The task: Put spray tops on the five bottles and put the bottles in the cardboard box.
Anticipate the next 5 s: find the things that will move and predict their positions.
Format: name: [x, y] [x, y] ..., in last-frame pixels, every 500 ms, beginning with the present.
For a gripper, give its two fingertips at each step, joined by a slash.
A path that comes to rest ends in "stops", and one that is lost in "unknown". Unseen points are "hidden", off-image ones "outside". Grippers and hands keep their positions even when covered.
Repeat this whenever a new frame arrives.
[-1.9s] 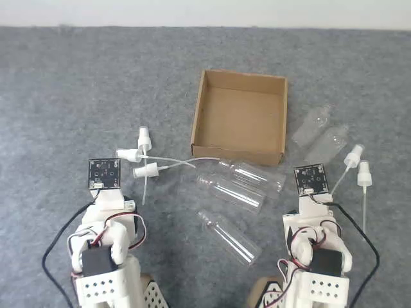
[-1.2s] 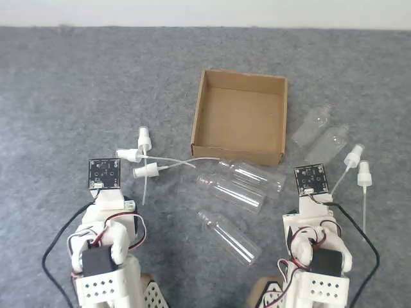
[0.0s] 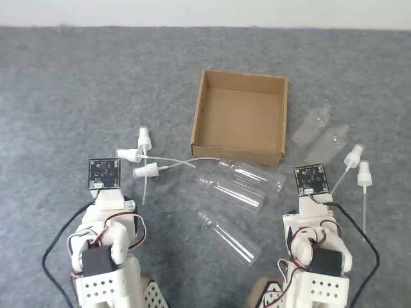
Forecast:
clear plastic bottle: [328, 146] [328, 146] [328, 146] [328, 146] [328, 146] [328, 146] [328, 146] [328, 146] [328, 146] [326, 146] [333, 135]
right gripper: [298, 207]/[304, 206] [298, 207]/[304, 206] [298, 207]/[304, 206] [298, 207]/[304, 206] [298, 207]/[304, 206] [308, 187]/[316, 187] [321, 161]/[331, 162] [324, 132]/[343, 135] [315, 133]/[343, 141] [307, 152]/[335, 158] [319, 133]/[344, 138]

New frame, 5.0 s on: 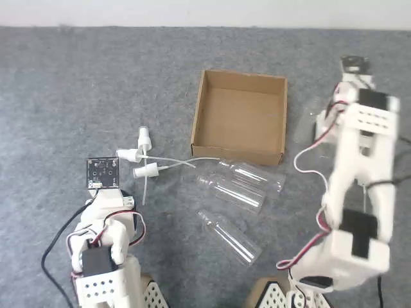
clear plastic bottle: [333, 135] [376, 168] [404, 191] [402, 198] [402, 198] [402, 198] [402, 198] [402, 198] [401, 195] [399, 191] hidden
white spray top with tube: [145, 153] [145, 153] [145, 153] [145, 153] [143, 153] [142, 153] [143, 136] [135, 114] [127, 127] [123, 163] [123, 164]
white spray top with tube: [143, 157] [143, 157] [143, 157] [143, 157] [142, 156] [142, 155] hidden [130, 184] stops
left gripper: [114, 190]/[121, 190] [112, 191]/[118, 191] [102, 193]/[109, 194] [89, 171]/[96, 173] [110, 156]/[123, 157] [131, 141]/[150, 141] [138, 118]/[152, 118] [130, 88]/[144, 88] [121, 103]/[136, 103] [116, 148]/[132, 147] [116, 149]/[131, 148]
right gripper: [319, 133]/[344, 138] [365, 169]/[386, 175] [396, 194]/[410, 201] [394, 203]/[410, 210] [394, 203]/[410, 210] [394, 203]/[410, 210] [394, 203]/[410, 210] [394, 203]/[410, 210] [393, 200]/[410, 209] [390, 196]/[408, 207] [386, 194]/[405, 205]

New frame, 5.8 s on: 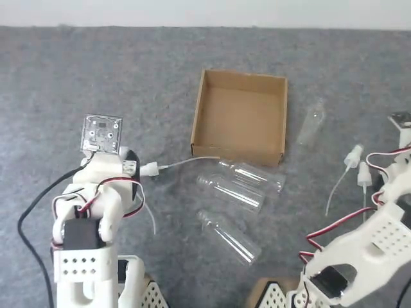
clear plastic bottle: hidden hidden hidden [191, 182] [185, 187] [184, 188] [189, 189] [194, 174] stops
white spray top with tube: [123, 167] [106, 153] [86, 136] [69, 119] [92, 98] [138, 96] [156, 110] [170, 127] [179, 139] [179, 146] [181, 150]
left gripper: [116, 151]/[130, 150] [96, 137]/[115, 137] [72, 119]/[95, 117] [52, 100]/[77, 95] [76, 76]/[102, 70] [124, 73]/[147, 70] [144, 89]/[165, 87] [158, 106]/[179, 106] [163, 110]/[186, 113] [144, 103]/[165, 107] [152, 113]/[170, 118]
right gripper: [380, 189]/[399, 202] [364, 163]/[387, 173] [293, 159]/[316, 158] [191, 178]/[212, 160] [167, 189]/[186, 164] [166, 191]/[185, 165] [170, 193]/[189, 166] [170, 175]/[189, 147] [170, 171]/[192, 146] [170, 167]/[192, 145] [171, 167]/[193, 147]

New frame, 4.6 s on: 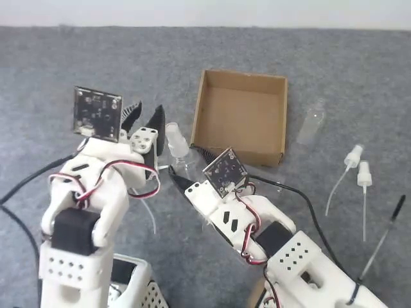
clear plastic bottle: [191, 174] [191, 174] [199, 170] [206, 130] [188, 122] [199, 109] [216, 91] [221, 82] [218, 79] [218, 81] hidden
white spray top with tube: [179, 147] [181, 151] [189, 143] [202, 98] [184, 88] [207, 84] [229, 71] [230, 63] [224, 61] [224, 63] hidden
left gripper: [141, 102]/[161, 105] [155, 116]/[173, 121] [127, 126]/[147, 127] [154, 142]/[182, 151] [167, 145]/[200, 158] [166, 144]/[200, 156] [160, 142]/[177, 147] [157, 140]/[161, 141] stops
right gripper: [170, 166]/[192, 145] [171, 167]/[193, 147] [178, 162]/[203, 144] [186, 120]/[216, 106] [169, 113]/[199, 99] [187, 100]/[214, 98] [208, 78]/[232, 85] [211, 68]/[233, 76] [206, 68]/[228, 75] [206, 71]/[230, 76] [206, 71]/[234, 74]

